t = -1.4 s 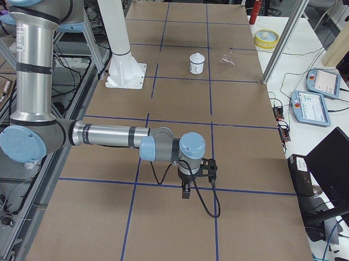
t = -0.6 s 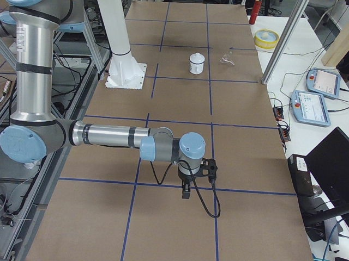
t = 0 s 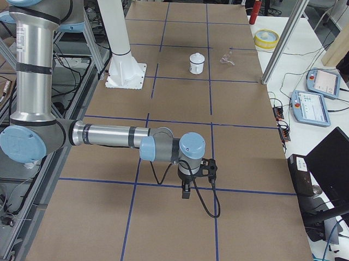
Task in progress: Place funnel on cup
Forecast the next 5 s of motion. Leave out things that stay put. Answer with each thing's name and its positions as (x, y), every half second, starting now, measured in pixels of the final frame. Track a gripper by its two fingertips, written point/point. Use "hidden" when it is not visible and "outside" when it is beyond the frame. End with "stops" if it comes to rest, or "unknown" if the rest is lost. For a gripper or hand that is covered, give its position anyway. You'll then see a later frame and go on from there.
white cup lid with knob: (197, 57) (197, 57) (197, 57) (197, 57) (197, 57) (197, 57) (197, 57) (197, 57) (197, 57) (195, 51) (190, 41)
robot's left gripper: outside (219, 8)/(220, 13) (213, 36)/(217, 41) (205, 51)/(210, 57) (200, 51)/(204, 58) (196, 52)/(199, 59) (196, 53)/(199, 59) (196, 54)/(199, 59) (197, 55)/(198, 58) (195, 47)/(196, 50) (191, 35)/(192, 38)

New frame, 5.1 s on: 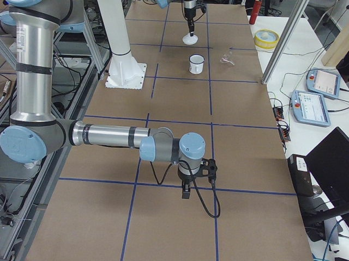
white cup lid with knob: (190, 39) (187, 47) (184, 55) (182, 59) stops
robot's left gripper: (190, 36)/(191, 38) (183, 49)/(183, 51) (183, 56)/(183, 58) (183, 56)/(183, 59) (185, 49)/(186, 54) (200, 38)/(206, 40) (212, 40)/(220, 36) (219, 49)/(228, 44) (224, 52)/(232, 48) (227, 54)/(233, 52) (229, 55)/(232, 53)

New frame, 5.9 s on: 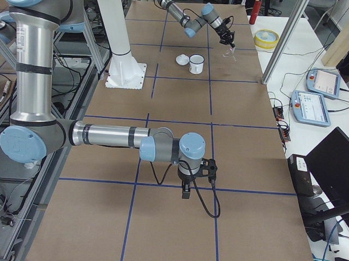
clear funnel: (229, 53) (220, 45) (211, 46) (201, 50) (195, 52) (196, 55) stops
robot's left gripper: (232, 49)/(233, 49) (226, 41)/(226, 41) (212, 42)/(212, 42) (201, 54)/(202, 54) (201, 59)/(202, 59) (201, 61)/(202, 61) (200, 62)/(200, 63) (198, 59)/(202, 63) (199, 36)/(202, 43) (208, 10)/(207, 17) outside

